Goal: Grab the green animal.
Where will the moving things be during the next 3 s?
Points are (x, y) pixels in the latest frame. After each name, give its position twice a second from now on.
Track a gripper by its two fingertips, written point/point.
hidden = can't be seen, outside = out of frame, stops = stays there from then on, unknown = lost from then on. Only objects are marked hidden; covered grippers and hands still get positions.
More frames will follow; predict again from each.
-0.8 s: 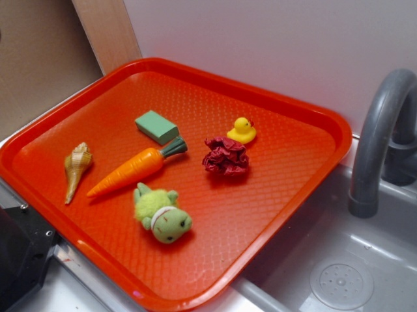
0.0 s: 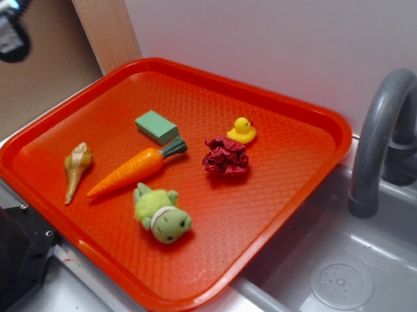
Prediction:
green plush turtle: (162, 214) (162, 214) (162, 214) (162, 214) (160, 210) (157, 201) (153, 192)
robot's right gripper: (24, 23)/(30, 49) (128, 20)/(104, 67) (177, 79)/(137, 125) (165, 162)/(117, 202) (153, 188)/(115, 242) (173, 198)/(151, 251) (164, 186)/(153, 220)

